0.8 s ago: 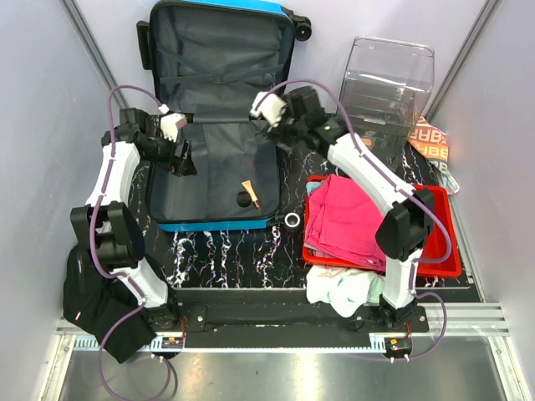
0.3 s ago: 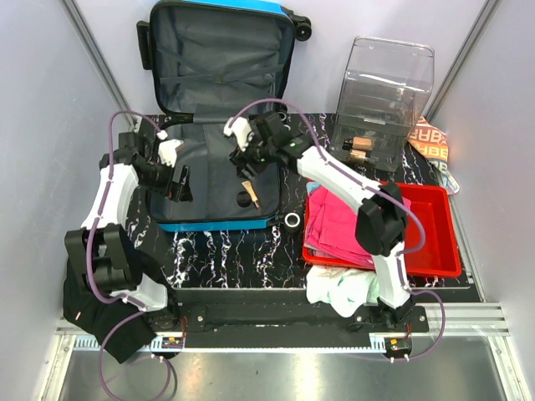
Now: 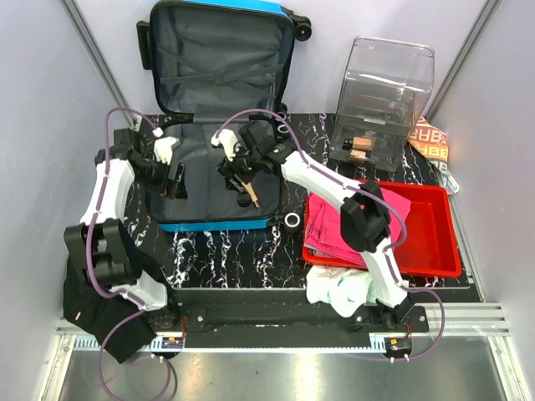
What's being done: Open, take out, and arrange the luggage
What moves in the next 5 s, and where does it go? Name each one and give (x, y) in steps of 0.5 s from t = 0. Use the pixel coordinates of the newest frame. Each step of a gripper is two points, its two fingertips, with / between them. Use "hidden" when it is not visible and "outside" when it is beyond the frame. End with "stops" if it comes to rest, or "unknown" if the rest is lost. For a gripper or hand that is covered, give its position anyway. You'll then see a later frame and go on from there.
small black round jar: (243, 199) (243, 199) (243, 199) (240, 198) (248, 178) (342, 129) (384, 146) (384, 153) stops
robot's left gripper: (167, 191)/(187, 198) (177, 190)/(186, 196) (184, 197)/(194, 203) (179, 187)/(192, 190) (178, 180)/(191, 183) (179, 180)/(192, 182) (178, 179)/(192, 182) (178, 179)/(191, 181) (178, 178)/(191, 180) (178, 172)/(193, 175) (179, 172)/(195, 174)
robot's right gripper: (227, 188)/(236, 173) (239, 206)/(247, 194) (236, 197)/(247, 184) (238, 206)/(244, 198) (226, 183)/(233, 175) (352, 130)/(365, 132) (380, 138)/(392, 142) (382, 143)/(395, 147) (368, 144)/(386, 146) (223, 153)/(236, 143) (245, 193)/(253, 188)

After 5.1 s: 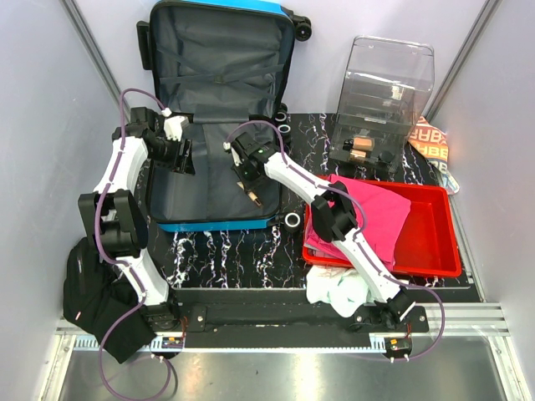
beige cosmetic tube: (249, 193) (268, 152) (324, 148) (360, 149) (360, 153) hidden hidden hidden hidden (369, 130) (369, 130)
clear organizer drawer: (364, 152) (364, 152) (364, 152) (364, 152) (364, 152) (364, 152) (368, 144) (371, 134) stops
robot's left gripper: (179, 172)/(194, 175) (179, 171)/(194, 174) (178, 170)/(194, 174) (176, 169)/(192, 173) (175, 171)/(192, 174) (176, 171)/(192, 175) (175, 172)/(192, 175) (173, 170)/(190, 174) (172, 169)/(189, 174) (172, 171)/(194, 177) (160, 189)/(186, 195)
robot's right gripper: (248, 192)/(249, 192) (268, 147)/(268, 147) (365, 131)/(365, 131) (360, 145)/(366, 131) (359, 133)/(365, 126) (362, 174)/(362, 174) (373, 164)/(373, 164) (377, 137)/(377, 137) (369, 139)/(374, 135) (388, 151)/(417, 153) (417, 162)/(438, 183)

